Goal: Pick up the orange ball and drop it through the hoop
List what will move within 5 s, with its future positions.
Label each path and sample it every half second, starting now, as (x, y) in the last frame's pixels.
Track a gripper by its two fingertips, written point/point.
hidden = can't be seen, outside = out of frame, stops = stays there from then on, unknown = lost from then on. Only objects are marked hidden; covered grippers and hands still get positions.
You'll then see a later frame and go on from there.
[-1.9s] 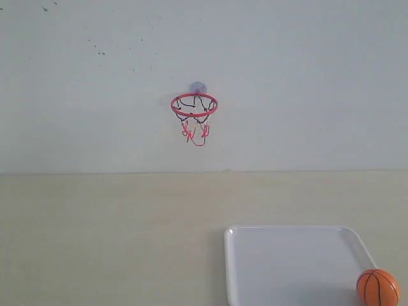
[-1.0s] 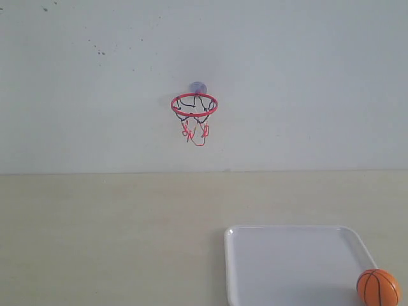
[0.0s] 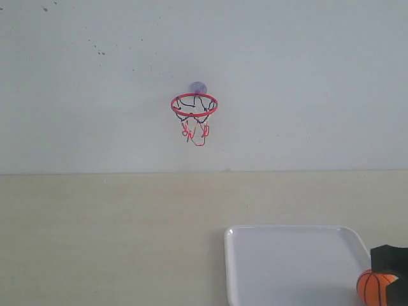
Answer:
small orange basketball: (378, 289) (378, 289) (378, 290) (379, 290) (378, 291) (347, 229) (274, 102) (214, 76) (210, 73) (203, 90) (187, 166)
black robot gripper: outside (365, 266)/(401, 267) (362, 278)/(405, 276) (358, 286)/(407, 286) (358, 292)/(402, 292) (331, 232)/(368, 231) (262, 103)/(288, 107) (204, 78)/(221, 76) (200, 75)/(215, 73) (194, 73)/(209, 73) (194, 82)/(209, 87)

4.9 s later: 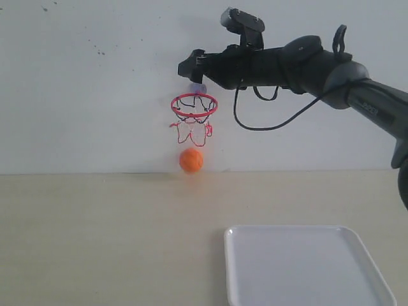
small orange basketball: (191, 161) (169, 187) (161, 230) (173, 275) (186, 302) hidden hidden hidden (340, 305) (333, 305) (327, 305)
black robot gripper: (180, 73)/(196, 78) (251, 120)/(260, 124) (287, 175)/(294, 179) outside outside outside outside outside outside outside outside

